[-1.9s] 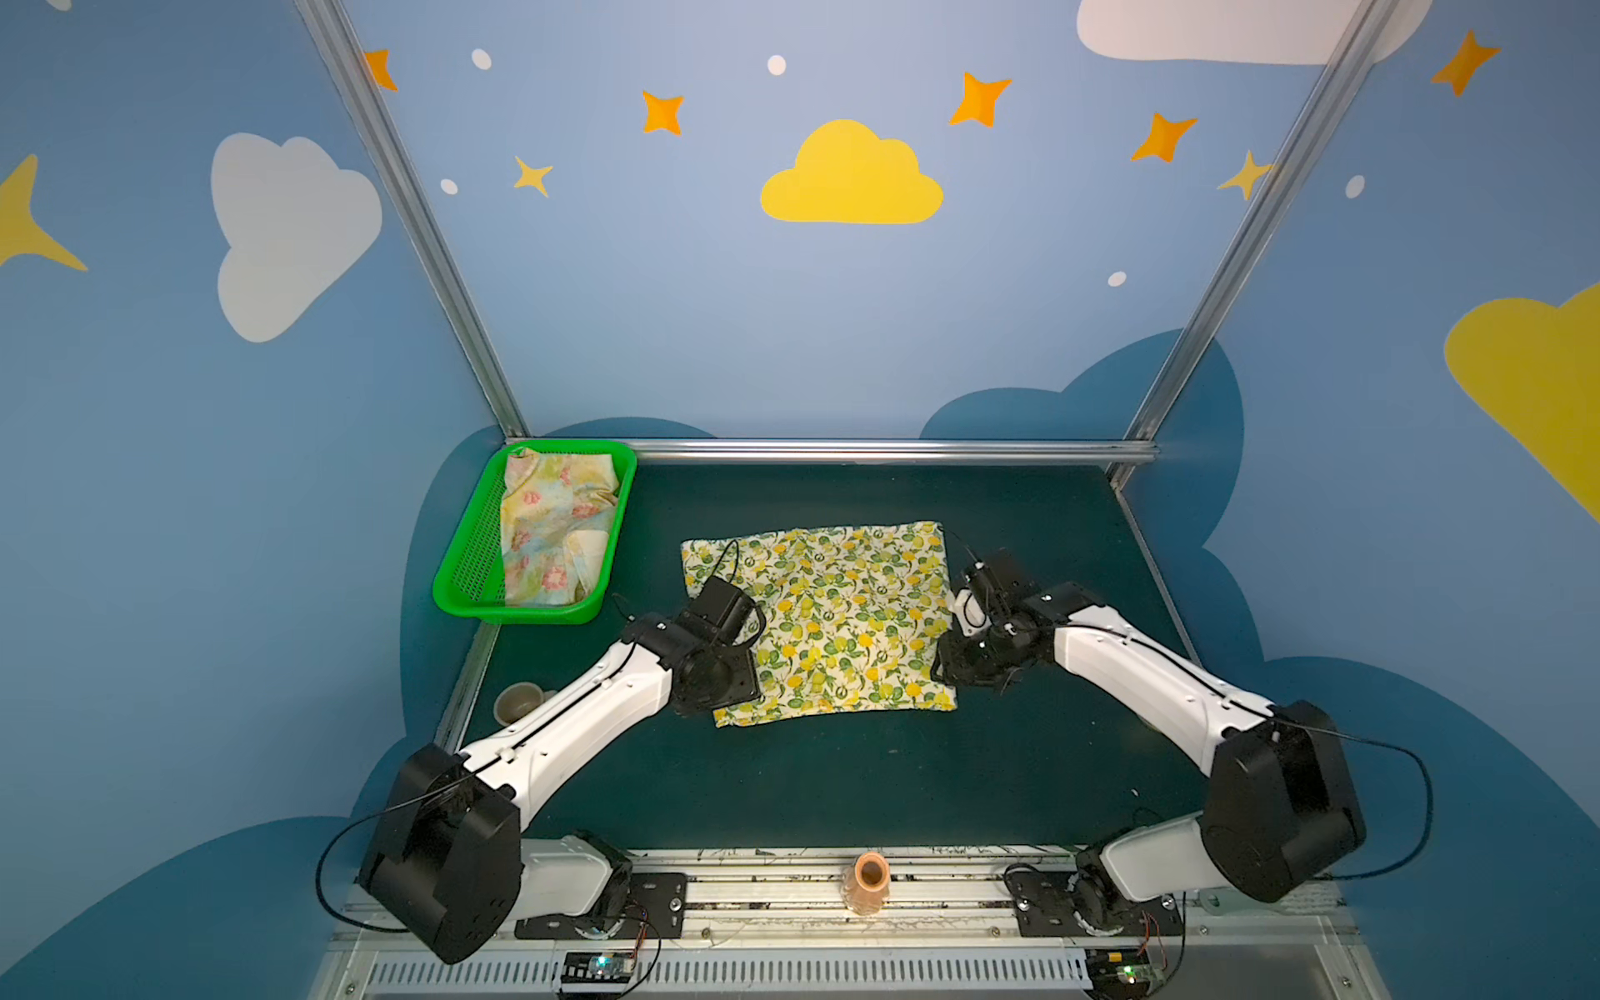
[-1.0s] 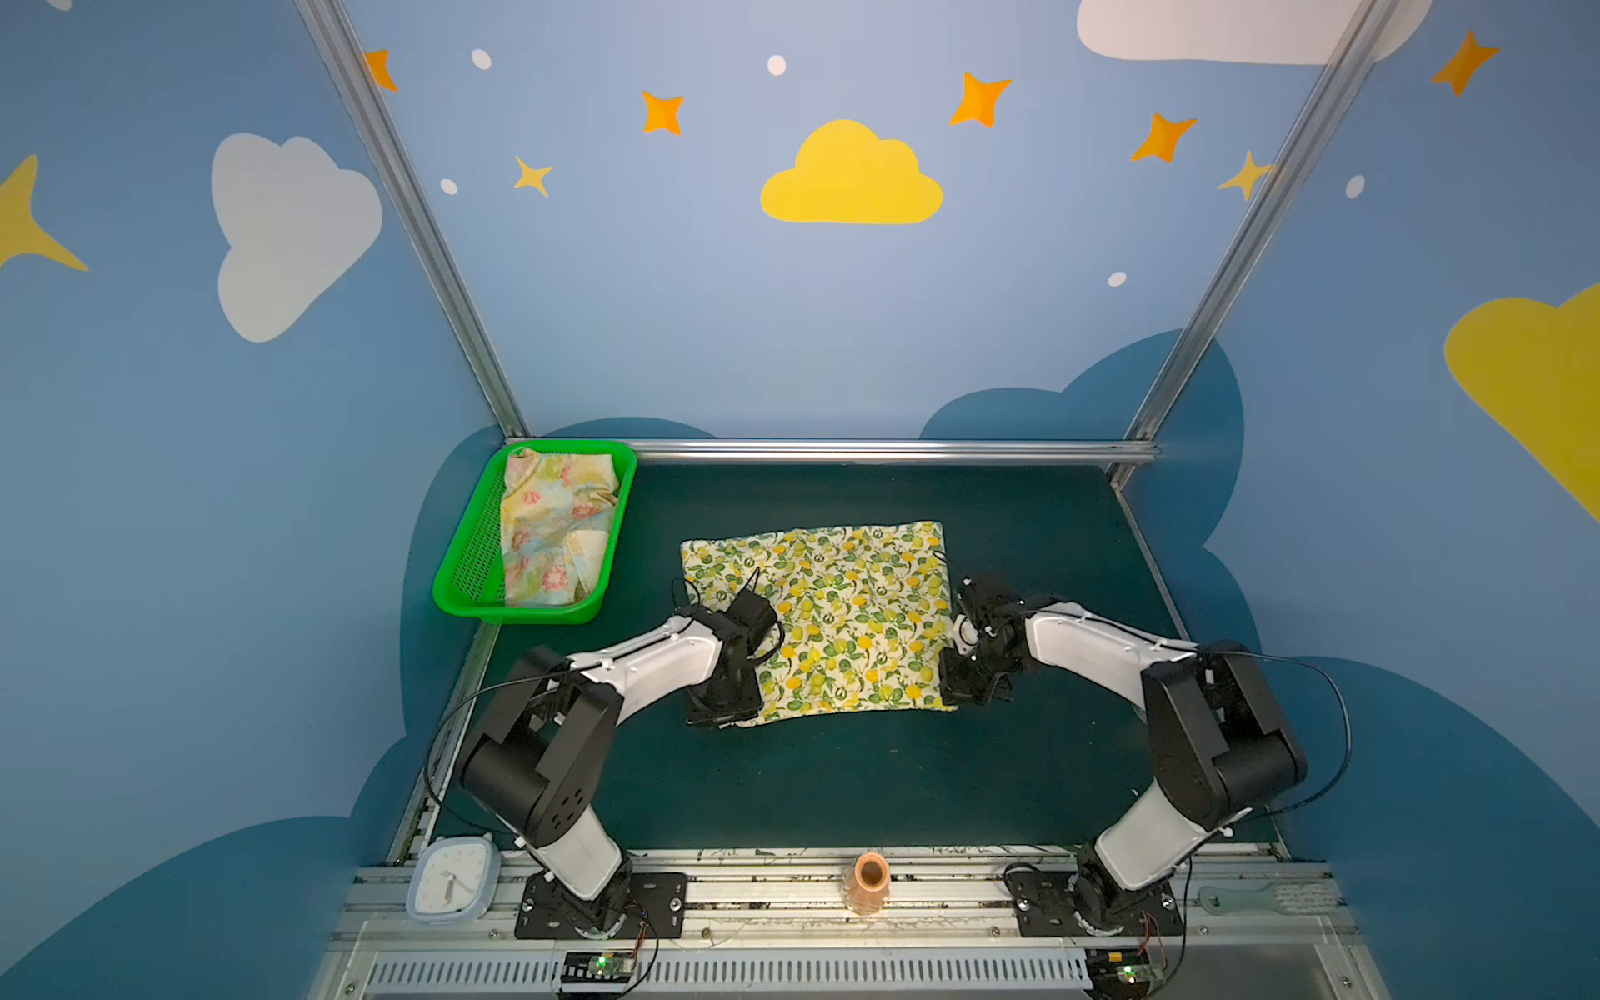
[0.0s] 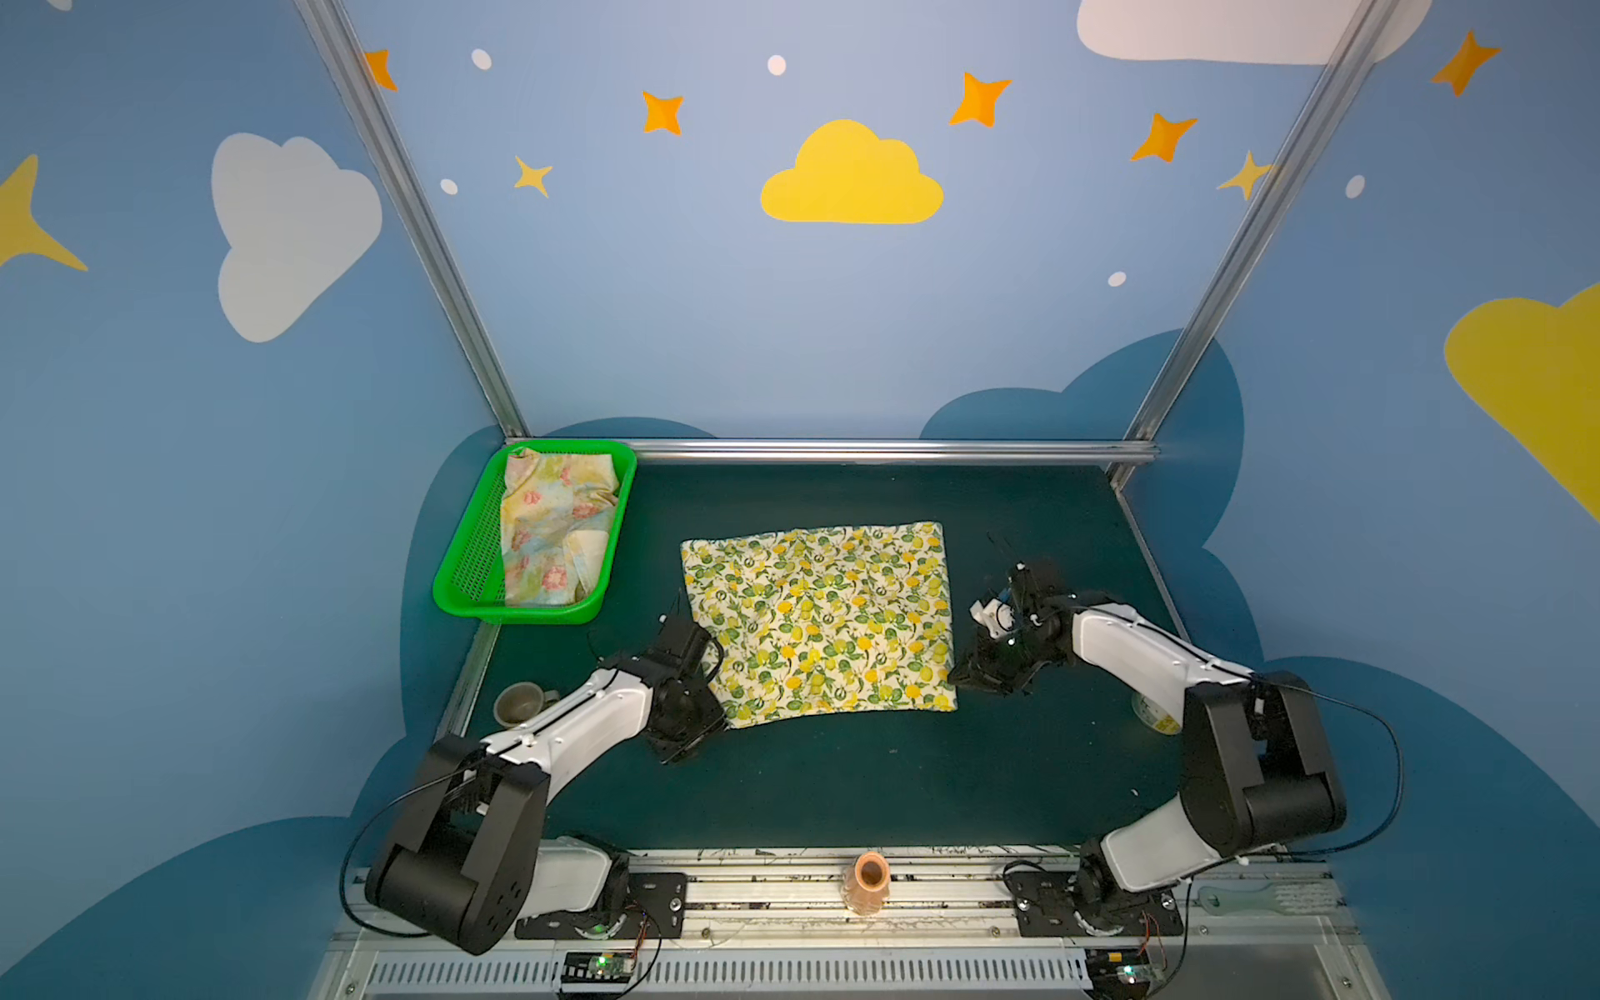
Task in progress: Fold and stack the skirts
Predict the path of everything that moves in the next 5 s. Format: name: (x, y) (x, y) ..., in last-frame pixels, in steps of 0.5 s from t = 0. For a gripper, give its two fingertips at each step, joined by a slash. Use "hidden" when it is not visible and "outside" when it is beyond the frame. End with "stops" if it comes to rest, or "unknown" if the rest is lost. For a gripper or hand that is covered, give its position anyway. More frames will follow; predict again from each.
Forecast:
lemon-print skirt: (823, 623) (823, 623) (823, 623) (823, 623) (822, 622) (820, 620) (820, 600) (834, 559) (836, 596) (835, 562) (833, 533)
robot's left gripper: (698, 750)/(720, 732) (705, 736)/(723, 719) (719, 722)/(725, 716) (722, 718)/(723, 718) (720, 717)/(720, 717) (718, 717)/(718, 716) (717, 694)/(718, 694) (687, 508)/(687, 508) (669, 502)/(669, 502) (687, 427)/(687, 427) (704, 566)/(704, 566)
robot's right gripper: (952, 683)/(961, 687) (951, 685)/(960, 690) (952, 687)/(961, 692) (946, 708)/(963, 715) (940, 697)/(952, 703) (935, 689)/(952, 699) (941, 681)/(942, 682) (963, 530)/(963, 530) (984, 526)/(984, 526) (965, 457)/(965, 457) (948, 579)/(948, 579)

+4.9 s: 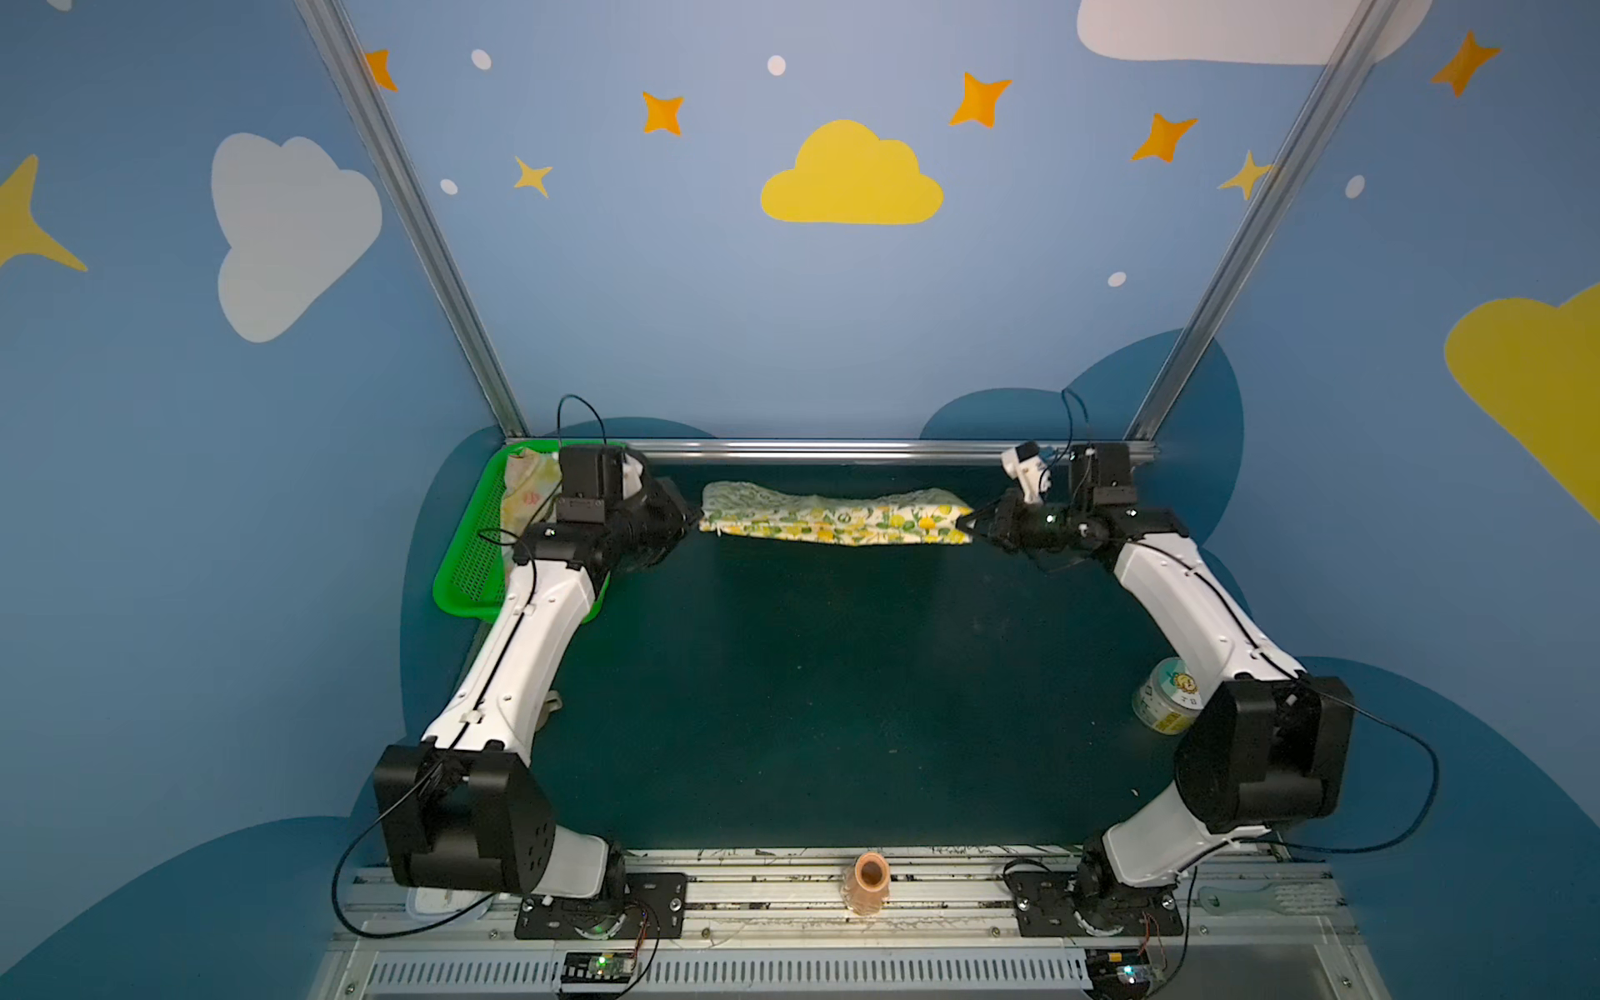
lemon-print skirt: (835, 517) (825, 595) (825, 615) (825, 615) (831, 615) (842, 607) (845, 606) (845, 607) (855, 611) (867, 614) (872, 615)
robot's left gripper: (698, 512)/(698, 512) (723, 677)/(723, 676) (696, 705)/(724, 680) (727, 689)/(743, 678) (753, 688)/(767, 678) (793, 690)/(807, 682) (768, 663)/(783, 655) (769, 679)/(783, 672) (812, 705)/(827, 698) (849, 706)/(864, 698) (727, 660)/(750, 633)
robot's right gripper: (955, 530)/(955, 530) (937, 665)/(937, 665) (940, 684)/(958, 694) (932, 689)/(932, 689) (953, 665)/(953, 665) (961, 626)/(961, 626) (952, 642)/(952, 642) (963, 645)/(963, 645) (971, 621)/(972, 621) (932, 641)/(932, 641) (876, 694)/(880, 694)

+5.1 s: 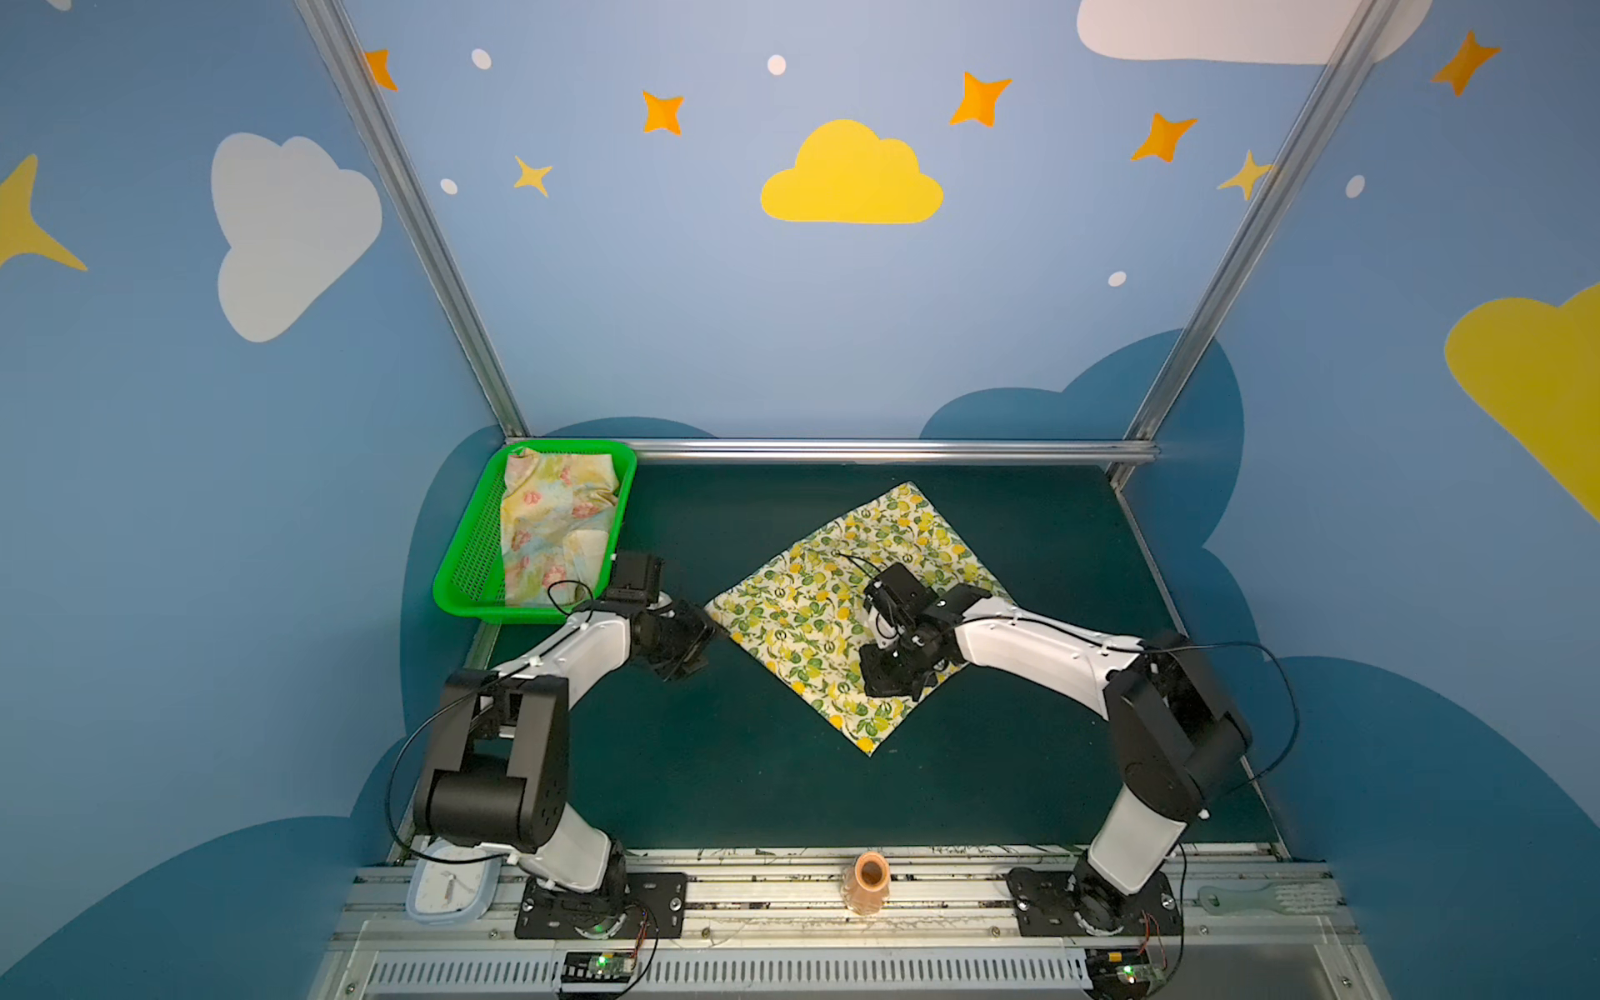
robot's left gripper: (710, 660)/(729, 635) (699, 637)/(714, 618) (701, 621)/(713, 605) (706, 610)/(716, 596) (709, 612)/(719, 598) (719, 612)/(722, 609) (720, 613)/(720, 613) (720, 615)/(720, 615) (720, 615)/(720, 615) (718, 616)/(718, 616) (709, 599)/(709, 599)
robot's right gripper: (869, 698)/(875, 697) (856, 695)/(858, 695) (865, 689)/(867, 689) (870, 684)/(872, 684) (870, 683)/(872, 684) (871, 689)/(875, 690) (862, 722)/(875, 717) (855, 752)/(870, 740) (858, 752)/(872, 740) (867, 745)/(867, 745) (865, 740)/(865, 740)

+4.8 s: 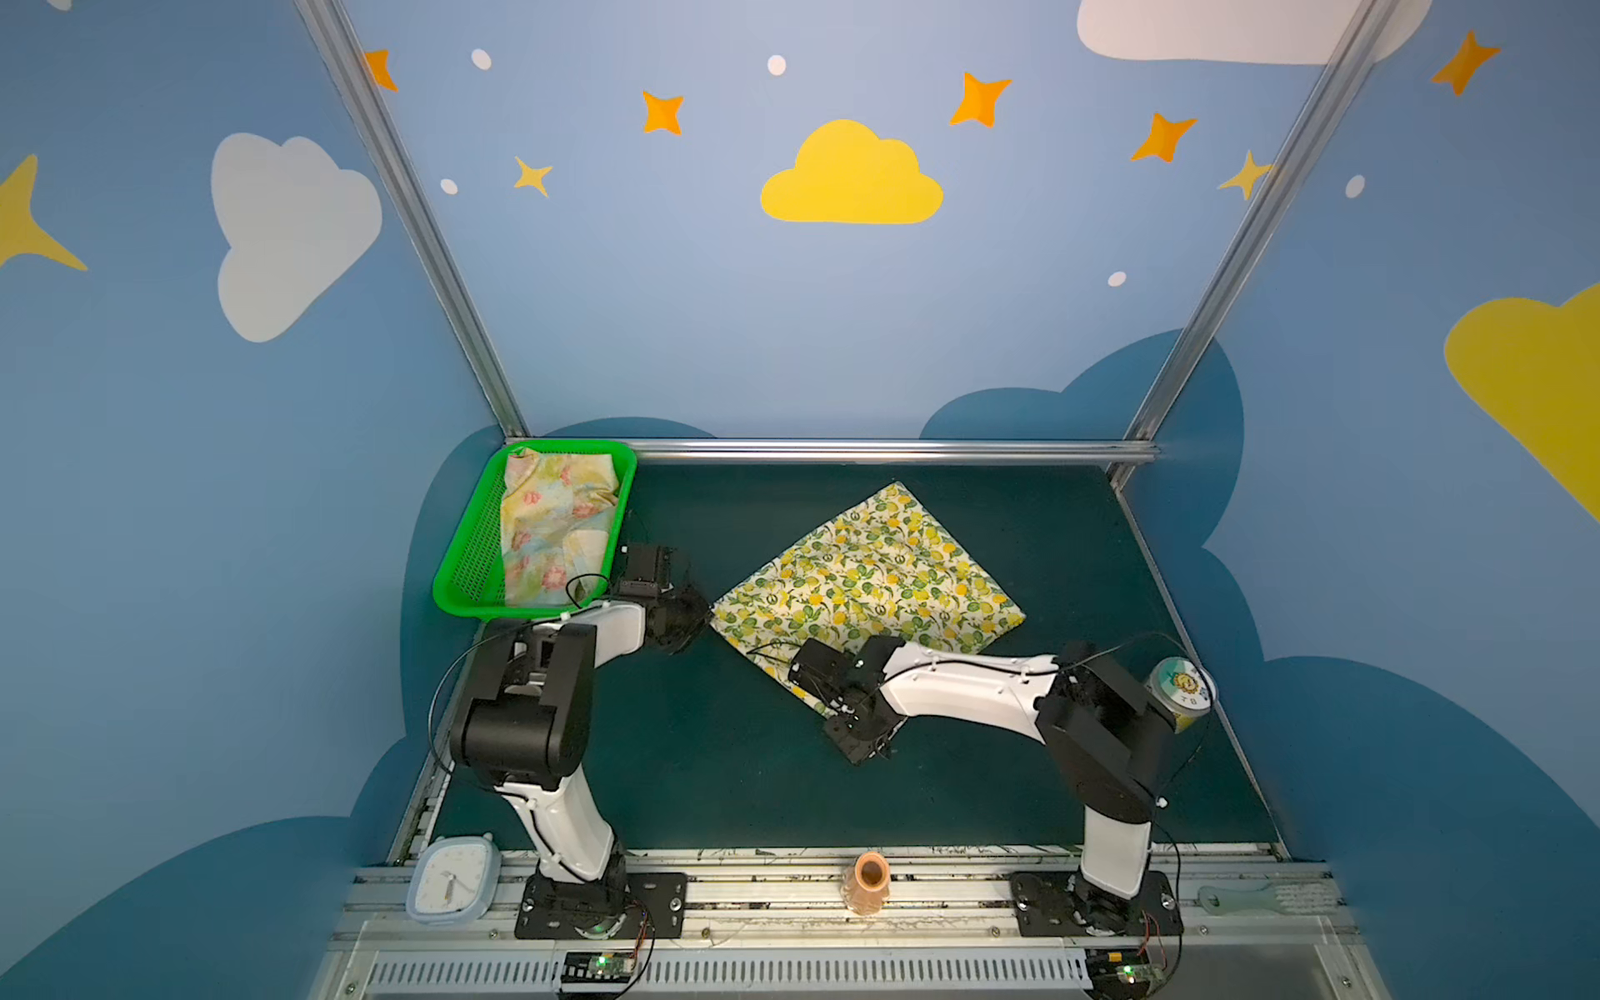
lemon-print skirt: (868, 612) (849, 609) (827, 613) (801, 627) (782, 643) (776, 656) (781, 658) (785, 657) (780, 659) (769, 666) (765, 670)
robot's left gripper: (711, 616)/(711, 616) (699, 587)/(699, 586) (670, 591)/(670, 591) (638, 601)/(639, 600) (630, 620)/(631, 620) (617, 627)/(617, 626) (654, 577)/(655, 577) (698, 559)/(698, 559) (644, 569)/(644, 568) (603, 596)/(603, 595) (658, 564)/(659, 564)
robot's right gripper: (867, 746)/(867, 746) (865, 723)/(865, 723) (851, 714)/(851, 714) (829, 728)/(829, 728) (814, 756)/(814, 756) (796, 774)/(796, 774) (808, 750)/(809, 750) (830, 730)/(831, 730) (802, 750)/(802, 750) (774, 781)/(774, 781) (801, 750)/(802, 750)

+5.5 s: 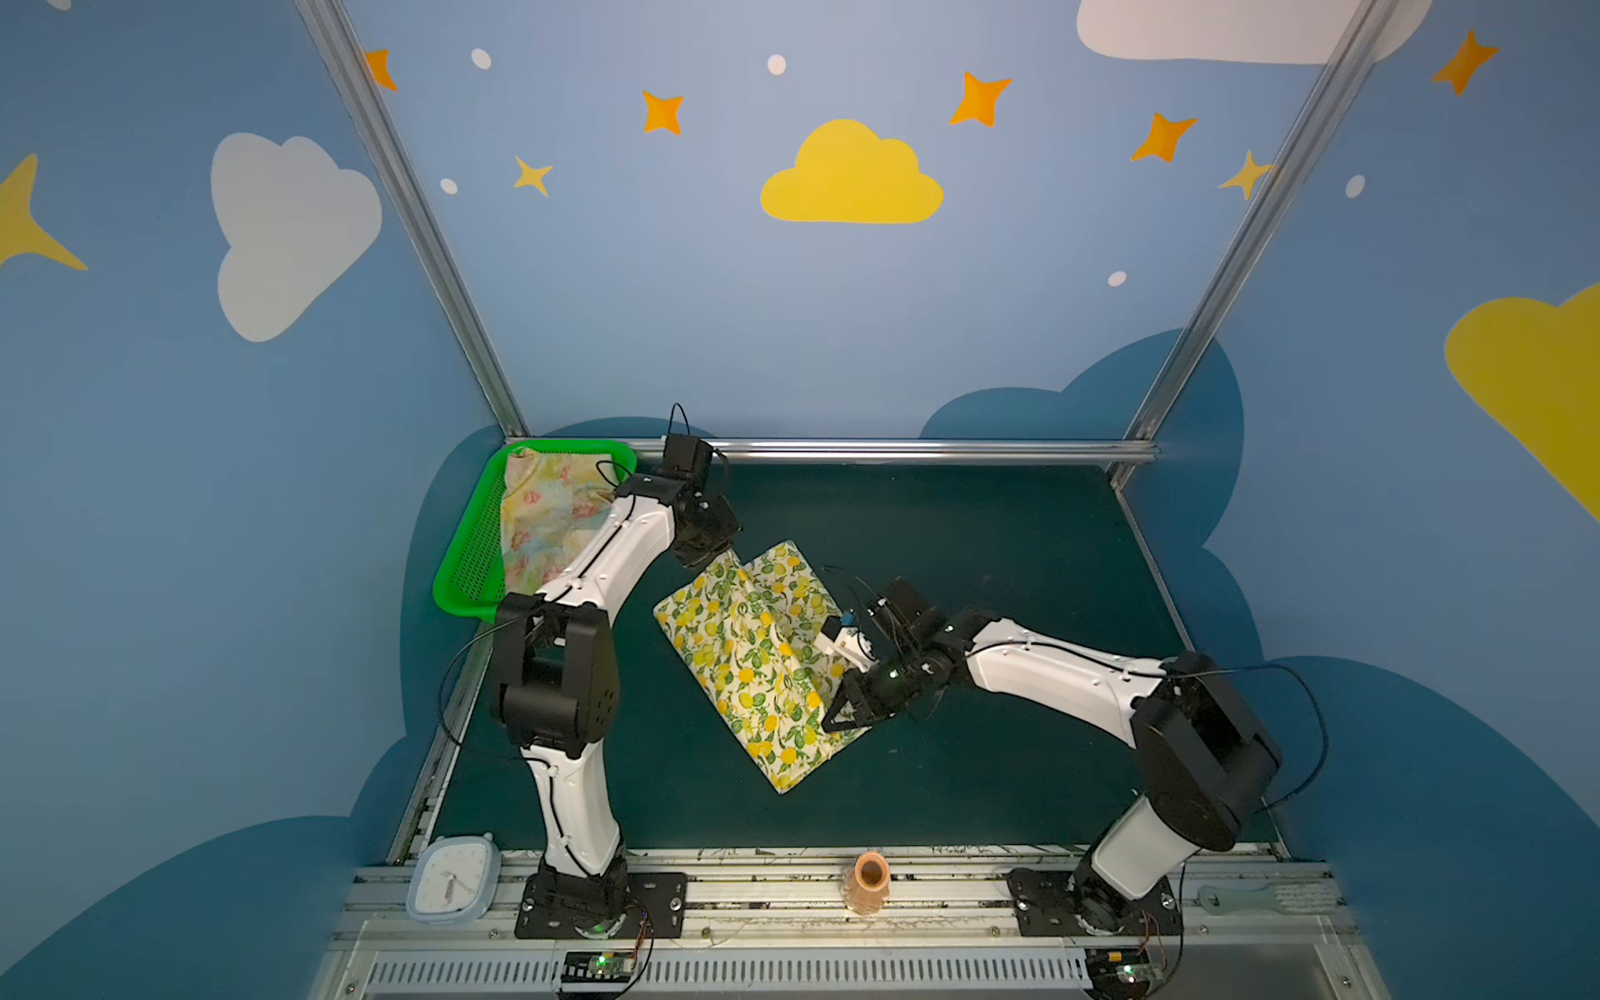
robot's left gripper: (726, 544)/(726, 544) (747, 538)/(748, 538) (761, 536)/(761, 536) (771, 530)/(772, 530) (778, 534)/(778, 534) (778, 534)/(779, 534) (782, 528)/(783, 528) (785, 525)/(785, 525) (788, 537)/(789, 537) stops
robot's right gripper: (827, 733)/(827, 733) (838, 721)/(838, 721) (850, 710)/(851, 710) (855, 705)/(855, 705) (861, 702)/(861, 702) (863, 702)/(863, 702) (867, 700)/(867, 700) stops

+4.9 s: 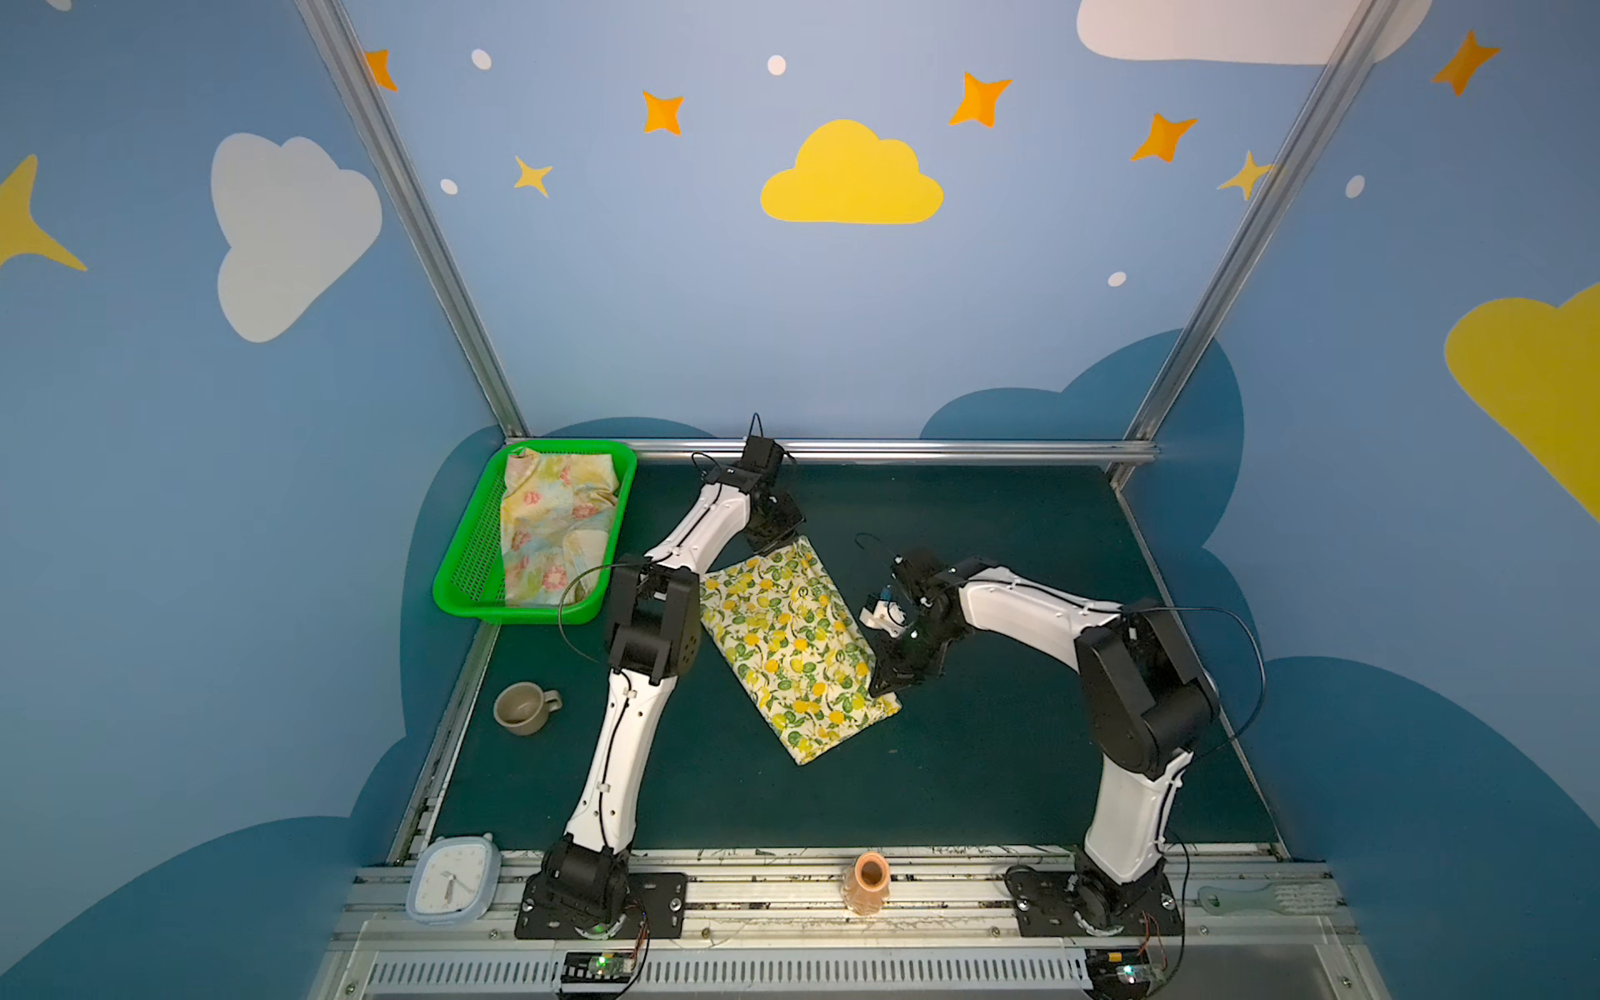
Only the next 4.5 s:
robot's left gripper: (793, 537)/(793, 537) (790, 542)/(800, 535) (790, 540)/(806, 529) (764, 548)/(781, 534) (757, 616)/(774, 603) (758, 620)/(775, 606) (760, 616)/(777, 603) stops

